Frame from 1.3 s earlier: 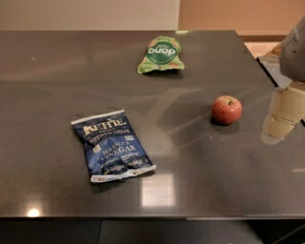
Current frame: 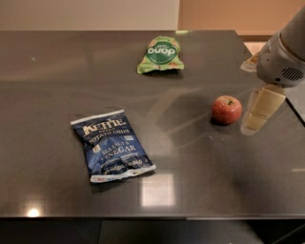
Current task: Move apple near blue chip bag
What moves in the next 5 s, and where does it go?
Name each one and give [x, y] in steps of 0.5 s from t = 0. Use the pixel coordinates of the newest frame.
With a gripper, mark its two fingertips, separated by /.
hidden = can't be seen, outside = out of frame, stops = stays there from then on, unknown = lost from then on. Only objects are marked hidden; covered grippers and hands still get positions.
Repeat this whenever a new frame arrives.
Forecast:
red apple: [227, 110] [227, 110] [227, 110] [227, 110] [221, 110] [211, 110] [202, 110] [178, 120] [160, 127] [157, 127] [156, 128]
robot gripper: [246, 132]/[242, 67] [236, 130]/[234, 70] [230, 130]/[227, 75] [229, 129]/[227, 85] [223, 127]/[219, 91] [214, 126]/[209, 95] [205, 125]/[198, 99] [183, 137]/[173, 107] [165, 143]/[152, 114] [162, 143]/[149, 114] [161, 143]/[148, 115]

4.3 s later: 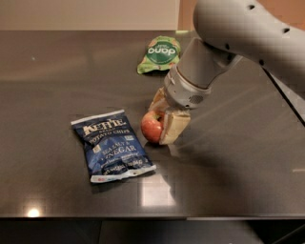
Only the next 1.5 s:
robot gripper: [162, 142]/[150, 114] [161, 143]/[149, 115] [165, 148]/[148, 109] [172, 154]/[148, 99]

